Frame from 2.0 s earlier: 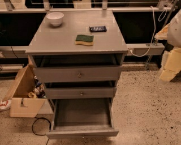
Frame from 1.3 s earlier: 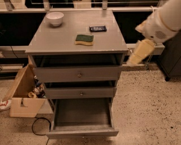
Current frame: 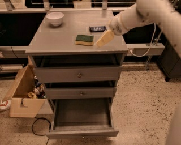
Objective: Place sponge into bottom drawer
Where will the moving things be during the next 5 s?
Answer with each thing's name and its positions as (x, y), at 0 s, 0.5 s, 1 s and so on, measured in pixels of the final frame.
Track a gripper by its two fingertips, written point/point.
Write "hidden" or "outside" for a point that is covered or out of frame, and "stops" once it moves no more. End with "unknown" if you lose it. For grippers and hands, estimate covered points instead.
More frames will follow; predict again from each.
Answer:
green and yellow sponge: (85, 40) (85, 40) (85, 40) (85, 40) (85, 40) (84, 40) (85, 40) (90, 38) (96, 43) (101, 52) (102, 59)
robot gripper: (97, 45)/(107, 25) (92, 45)/(102, 26) (86, 45)/(96, 28) (82, 45)/(91, 29) (81, 46)/(89, 31) (80, 45)/(85, 34) (82, 42)/(86, 34) (87, 40)/(91, 31) (93, 46)/(96, 36) (98, 54)/(101, 44) (99, 61)/(102, 51)

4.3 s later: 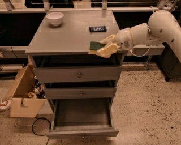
green and yellow sponge: (100, 50) (101, 56) (101, 69) (100, 85) (99, 100) (94, 105) (88, 110) (83, 113) (81, 114) stops
robot gripper: (98, 52)/(100, 42) (99, 59)/(101, 49) (98, 71)/(101, 62) (97, 87)/(101, 78) (96, 102)/(100, 94) (92, 107)/(96, 99) (85, 111)/(89, 104) (81, 115)/(84, 108) (79, 116)/(83, 109) stops

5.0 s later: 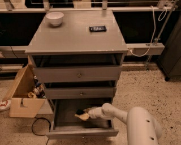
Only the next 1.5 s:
robot gripper: (79, 117)/(83, 110) (80, 115)/(85, 109) (82, 116)/(89, 107) (83, 118)/(93, 106)

